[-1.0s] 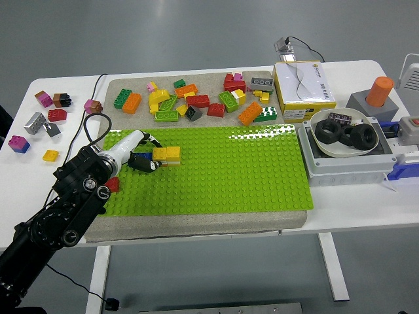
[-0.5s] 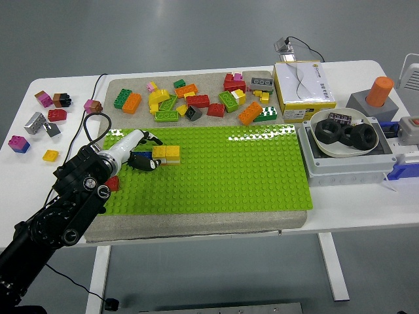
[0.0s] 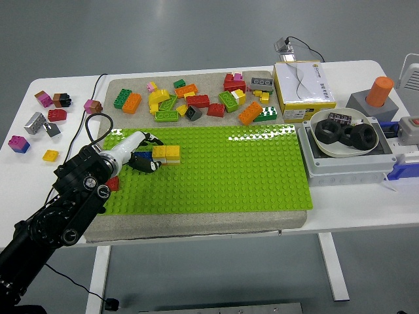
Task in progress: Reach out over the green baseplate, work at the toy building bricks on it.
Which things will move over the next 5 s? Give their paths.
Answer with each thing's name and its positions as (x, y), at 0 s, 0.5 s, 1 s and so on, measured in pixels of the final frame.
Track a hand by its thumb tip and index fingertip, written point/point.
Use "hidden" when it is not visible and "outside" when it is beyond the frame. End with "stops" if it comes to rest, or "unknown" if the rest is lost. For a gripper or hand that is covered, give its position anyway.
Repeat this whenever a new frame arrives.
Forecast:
white and black robot hand: (161, 163)/(164, 145) (161, 163)/(161, 135) (163, 161)/(158, 127) (170, 166)/(161, 147) (164, 155)/(146, 143) (173, 155)/(153, 146) (178, 157)/(157, 148) (179, 162)/(159, 151) (179, 160)/(159, 149) (173, 147)/(153, 135) (161, 137)/(142, 122)

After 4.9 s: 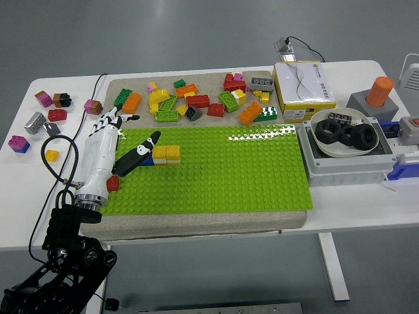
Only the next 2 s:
white and black robot hand: (160, 132)/(139, 118) (165, 151)/(149, 135) (161, 157)/(145, 141) (158, 159)/(143, 145) (156, 153)/(142, 141)

